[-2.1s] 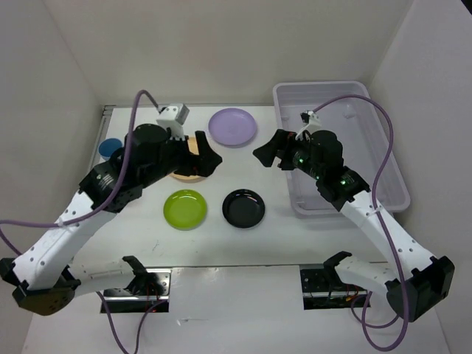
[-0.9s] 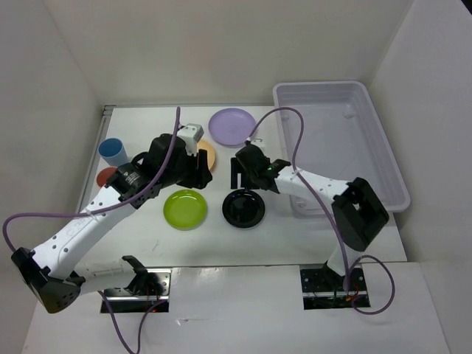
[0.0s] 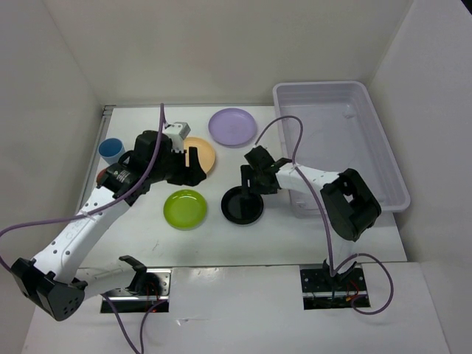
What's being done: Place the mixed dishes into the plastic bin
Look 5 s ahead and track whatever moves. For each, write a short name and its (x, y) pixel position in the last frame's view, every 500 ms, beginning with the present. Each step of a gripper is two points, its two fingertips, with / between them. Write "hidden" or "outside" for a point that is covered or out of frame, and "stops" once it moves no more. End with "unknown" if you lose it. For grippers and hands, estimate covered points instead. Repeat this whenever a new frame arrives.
black plate: (242, 205) (233, 207) (227, 194) (276, 138) (315, 134) (316, 148) (314, 153) stops
green plate: (185, 209) (185, 209) (183, 209) (183, 209) (183, 209) (183, 209) (183, 209) (184, 208) (193, 198) (203, 199) (202, 200)
robot's left gripper: (188, 172)/(206, 175) (186, 170)/(204, 173) (186, 171)/(204, 174) (185, 171)/(204, 175) (180, 178)/(199, 181) (169, 209)/(187, 199) (172, 224)/(186, 209) (172, 234)/(181, 220) (184, 216)/(185, 215) (189, 211)/(189, 211) (187, 214)/(189, 211)
robot's right gripper: (246, 193)/(264, 193) (251, 202)/(252, 202) (246, 189)/(246, 189) (295, 144)/(295, 144) (334, 145)/(334, 145) (330, 158)/(330, 158) (323, 153)/(332, 168) (302, 126)/(318, 141) (228, 158)/(248, 161) (215, 188)/(232, 189) (216, 196)/(216, 196)

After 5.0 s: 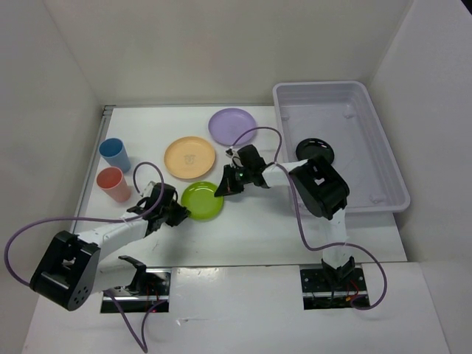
green plate: (202, 200) (205, 192) (249, 146) (296, 119) (313, 118) stops
light orange plate: (190, 158) (190, 158) (190, 158) (190, 158) (190, 158) (190, 158) (190, 158) (189, 157) (197, 141) (316, 88) (333, 135)
robot's left gripper: (187, 215)/(189, 211) (176, 200)/(188, 184) (179, 199)/(194, 184) (184, 195)/(198, 181) (183, 186)/(196, 171) (168, 173)/(182, 158) (153, 173)/(167, 158) (153, 178)/(167, 164) stops
robot's right gripper: (216, 196)/(216, 196) (220, 190)/(220, 190) (289, 117)/(289, 117) (318, 123)/(318, 123) (324, 120)/(326, 123) (296, 103)/(304, 112) (201, 159)/(213, 164) (196, 172)/(203, 177) (205, 159)/(205, 159) (333, 120)/(333, 120) (341, 158)/(341, 158)

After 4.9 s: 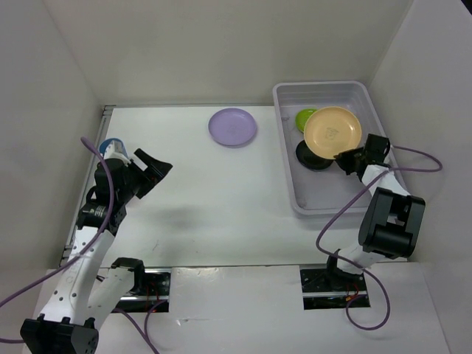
light orange plate: (333, 133) (335, 142) (327, 144) (324, 145) stops
purple plate: (232, 127) (232, 127) (232, 127) (232, 127) (232, 127) (233, 125) (233, 123) (233, 123) (233, 121) (233, 119) (219, 113)
robot's right gripper: (336, 157)/(336, 157) (338, 165)/(338, 165) (327, 155)/(329, 171) (246, 103)/(259, 117) (218, 145)/(224, 161) (227, 130)/(229, 143) (234, 129)/(235, 137) (233, 133)/(234, 144) (231, 128)/(232, 139) (229, 131)/(231, 140) (223, 138)/(223, 138)

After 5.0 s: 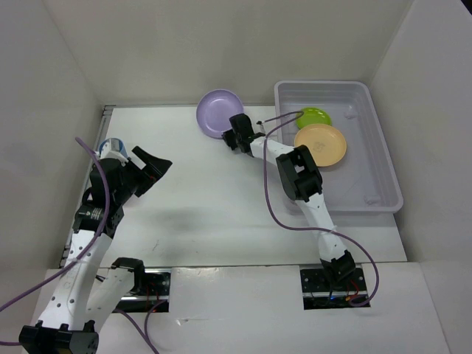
purple plate: (220, 114) (212, 110) (275, 125) (326, 156) (315, 162) (312, 166) stops
salmon pink cup: hidden hidden (114, 184) (114, 184) (114, 184) (114, 184) (114, 184) (120, 186) (175, 156) (275, 156) (295, 171)
robot's left gripper: (154, 176)/(170, 162) (153, 176)/(169, 162) (146, 162)/(164, 148) (124, 151)/(145, 136) (112, 151)/(133, 136) (107, 151)/(126, 141) (116, 175)/(133, 167) (129, 183)/(129, 182) (188, 151)/(188, 151) (289, 159)/(289, 159) (306, 177)/(306, 177)
robot's right gripper: (223, 137)/(223, 137) (211, 140)/(211, 140) (318, 123)/(318, 123) (332, 182)/(332, 182) (319, 180)/(323, 184) (312, 169)/(326, 180) (295, 147)/(310, 154) (286, 149)/(302, 155) (295, 129)/(310, 137) (352, 97)/(364, 100) (350, 99)/(359, 103)

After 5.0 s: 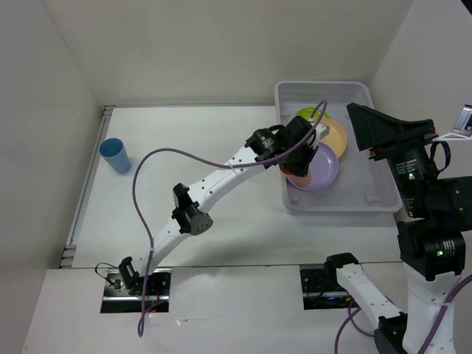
salmon pink cup: (295, 170) (302, 191) (303, 186) (304, 184) stops
blue cup: (115, 155) (115, 155) (115, 155) (115, 155) (115, 155) (115, 155) (115, 155) (115, 155) (115, 155) (157, 145) (233, 137)
robot's left gripper: (306, 175)/(306, 175) (302, 191)/(312, 198) (299, 154)/(320, 168) (181, 86)/(209, 86) (124, 139)/(124, 139) (113, 140)/(118, 139) (96, 147)/(112, 141) (89, 153)/(103, 148) (100, 155)/(100, 155) (145, 142)/(145, 142) (222, 130)/(222, 130)
robot's right gripper: (351, 99)/(360, 102) (345, 101)/(354, 105) (353, 80)/(363, 86) (274, 42)/(287, 52) (234, 75)/(251, 81) (234, 105)/(252, 109) (235, 107)/(252, 112) (234, 108)/(252, 112) (234, 107)/(251, 111) (237, 117)/(256, 121) (236, 140)/(247, 141)

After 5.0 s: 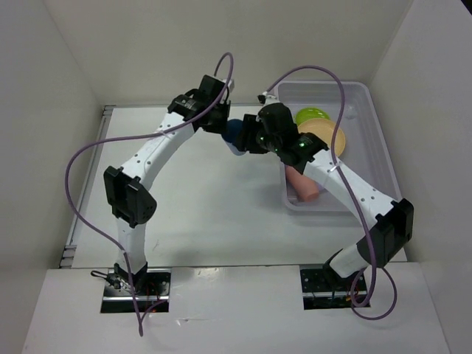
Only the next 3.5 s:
blue cup: (235, 136) (239, 145) (238, 148) (237, 147) (246, 140) (306, 121) (352, 138) (353, 165)
robot's left gripper: (224, 131)/(224, 131) (231, 140)/(231, 140) (230, 142)/(230, 142) (223, 141)/(231, 143) (207, 133)/(231, 134) (171, 105)/(196, 102) (177, 116)/(200, 113) (183, 121)/(204, 120)
robot's right gripper: (234, 142)/(246, 143) (237, 149)/(250, 151) (244, 145)/(254, 146) (251, 147)/(251, 147) (256, 144)/(256, 144) (316, 126)/(316, 126) (371, 144)/(371, 144) (366, 174)/(367, 175)

